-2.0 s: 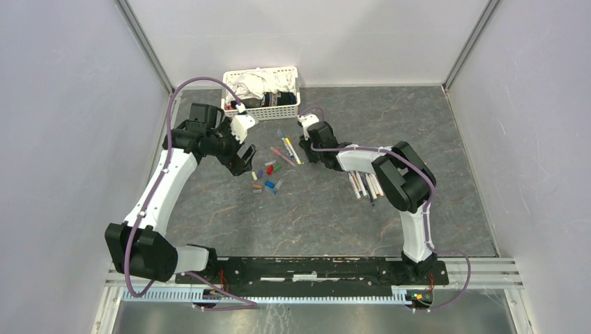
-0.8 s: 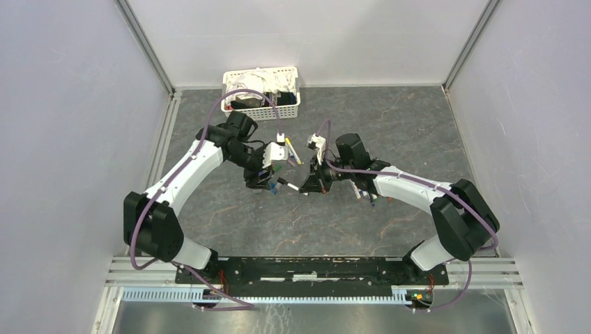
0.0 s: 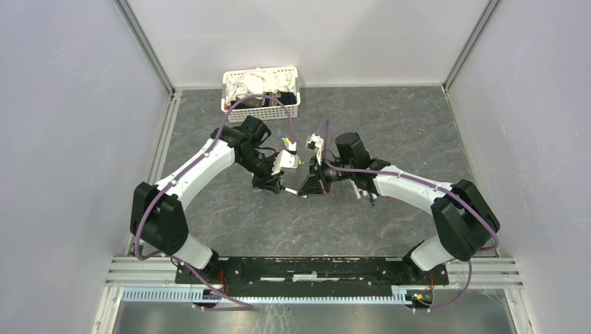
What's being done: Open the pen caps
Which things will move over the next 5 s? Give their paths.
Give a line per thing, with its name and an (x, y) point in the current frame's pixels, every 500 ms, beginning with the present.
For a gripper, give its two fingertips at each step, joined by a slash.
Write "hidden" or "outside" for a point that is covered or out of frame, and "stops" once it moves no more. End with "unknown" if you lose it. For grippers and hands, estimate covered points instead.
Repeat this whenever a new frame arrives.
white pen with black tip: (293, 191) (295, 192) (311, 201) (347, 186) (354, 183) (359, 182) stops
black pen cap: (281, 186) hidden hidden hidden hidden (264, 176) stops
robot's left gripper: (280, 188)/(280, 191) (282, 191)/(281, 194) (269, 183)/(269, 186) (259, 172)/(259, 174) (264, 175)/(266, 182) (261, 133)/(271, 154) (249, 123)/(262, 145) (242, 122)/(258, 143) (236, 125)/(253, 146) (238, 129)/(254, 150) (239, 132)/(255, 152)
robot's right gripper: (298, 192)/(298, 192) (288, 198)/(289, 196) (303, 204)/(303, 204) (337, 186)/(337, 186) (362, 181)/(362, 181) (363, 182)/(368, 181) (366, 180)/(366, 180) (316, 154)/(323, 151) (294, 147)/(298, 145) (298, 149)/(302, 147) (291, 148)/(295, 146)

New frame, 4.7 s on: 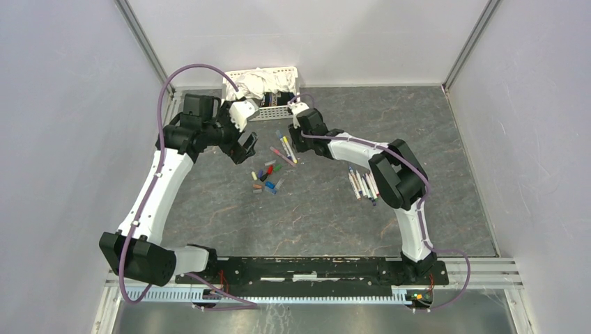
white pen with yellow ends: (290, 150) (291, 150) (300, 156) (302, 180) (294, 196) (297, 198) (310, 203) (322, 208) (339, 202) (351, 184) (356, 186)
yellow pen cap: (285, 140) (286, 141) (293, 147) (290, 171) (279, 189) (279, 189) hidden hidden hidden hidden (269, 180)
robot's left gripper: (238, 131)/(255, 152) (239, 132)/(255, 152) (242, 138)/(256, 158) (261, 159)/(265, 182) (280, 174)/(277, 198) (279, 192)/(278, 197) (280, 195)/(280, 197) (270, 185)/(270, 187) (259, 176)/(259, 178) (263, 173)/(265, 181) (259, 136)/(269, 158)
robot's right gripper: (294, 145)/(298, 143) (291, 152)/(295, 151) (303, 157)/(303, 157) (303, 175)/(303, 175) (297, 197)/(297, 197) (294, 194)/(294, 194) (282, 202)/(283, 200) (297, 206)/(298, 205) (323, 207)/(324, 206) (348, 177)/(350, 176) (357, 177)/(359, 176)

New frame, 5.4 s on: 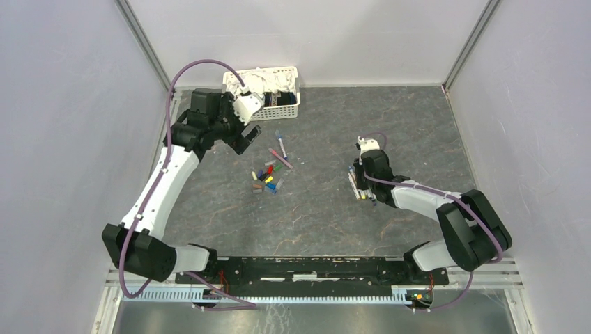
white pen with light blue cap: (282, 144) (282, 144) (282, 144) (282, 144) (283, 144) (284, 146) (286, 151) (288, 157) (290, 163) (292, 169) (294, 175)
robot's left gripper: (235, 119)/(253, 140) (234, 120)/(253, 140) (236, 121)/(254, 142) (236, 125)/(254, 144) (237, 130)/(255, 150) (241, 139)/(257, 159) (255, 161)/(261, 185) (273, 176)/(271, 201) (273, 193)/(273, 196) stops
robot's right gripper: (357, 178)/(361, 177) (358, 182)/(360, 181) (352, 181)/(356, 180) (286, 146)/(297, 141) (279, 146)/(286, 142) (299, 146)/(299, 146) (296, 171)/(296, 171) (289, 195)/(289, 195) (286, 193)/(286, 192) (278, 200)/(278, 199) (278, 200)/(278, 199)

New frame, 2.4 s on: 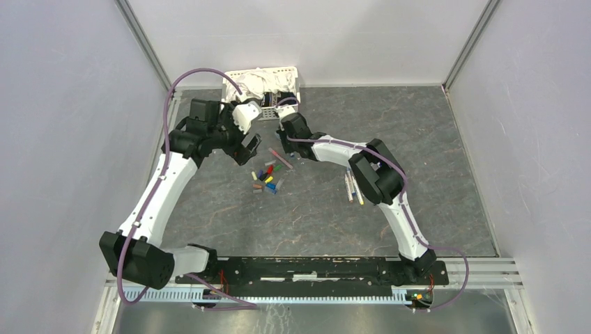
white pen with light blue cap: (284, 144) (285, 150) (287, 156) (289, 161) (291, 167) (293, 173) (295, 179) (297, 185) (299, 190) (301, 196) (303, 202)
robot's left gripper: (238, 132)/(256, 152) (250, 159)/(259, 182) (267, 169)/(268, 195) (275, 188)/(274, 197) (274, 194)/(273, 197) (275, 189)/(274, 199) (274, 193)/(273, 197) (239, 175)/(239, 175) (274, 190)/(270, 207) (286, 195)/(281, 212) (285, 202)/(284, 206)
robot's right gripper: (288, 143)/(288, 143) (301, 154)/(301, 154) (291, 195)/(291, 195) (286, 192)/(286, 192) (279, 200)/(279, 197) (277, 199)/(277, 199) (279, 200)/(279, 199) (322, 224)/(322, 224) (309, 209)/(309, 208) (294, 208)/(294, 207) (290, 207)/(290, 207)

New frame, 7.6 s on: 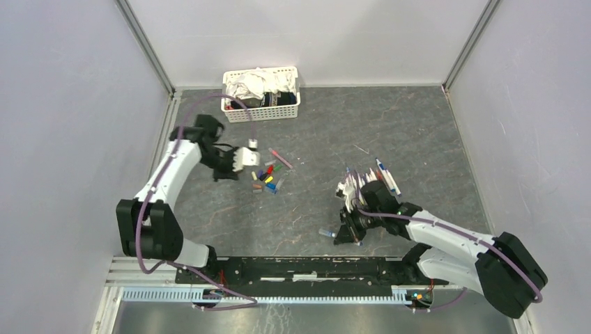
white pen with light blue cap: (339, 238) (333, 232) (327, 225) (320, 219) (314, 213) (308, 207) (302, 200) (299, 198) (299, 199) (300, 201) (302, 205)
robot's left gripper: (238, 179)/(238, 179) (276, 190)/(274, 207) (288, 201)/(287, 211) (288, 207)/(288, 209) (280, 201)/(279, 204) (277, 200)/(276, 204) (280, 193)/(278, 202) (283, 195)/(282, 199) stops
robot's right gripper: (334, 241)/(334, 241) (311, 211)/(311, 210) (296, 204)/(296, 203) (293, 204)/(294, 200) (301, 203)/(307, 186) (291, 208)/(292, 196) (285, 206)/(285, 205) (287, 207)/(287, 206) (287, 211)/(292, 194) (292, 202)/(300, 185) (283, 208)/(284, 194)

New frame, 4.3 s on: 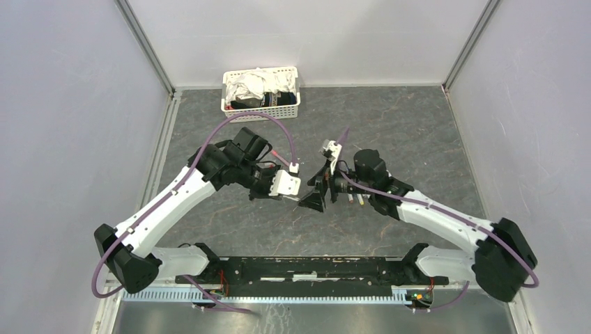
white pen with light blue cap: (299, 200) (302, 203) (304, 206) (306, 210) (309, 213) (311, 216) (313, 219) (316, 222) (318, 225) (320, 228) (323, 232)
robot's left gripper: (282, 196)/(281, 199) (282, 198)/(281, 201) (282, 197)/(282, 200) (281, 197)/(279, 210) (282, 197)/(279, 208) (281, 199)/(280, 202) (277, 200)/(274, 207) (282, 202)/(281, 205) (281, 202)/(280, 204) (272, 206)/(271, 208) (207, 170)/(207, 170)
robot's right gripper: (298, 201)/(307, 183) (285, 203)/(288, 187) (283, 209)/(283, 202) (281, 199)/(281, 199) (283, 204)/(283, 204) (282, 203)/(282, 203) (285, 205)/(285, 205) (285, 205)/(285, 205) (284, 206)/(284, 206) (276, 209)/(276, 209) (325, 239)/(325, 239)

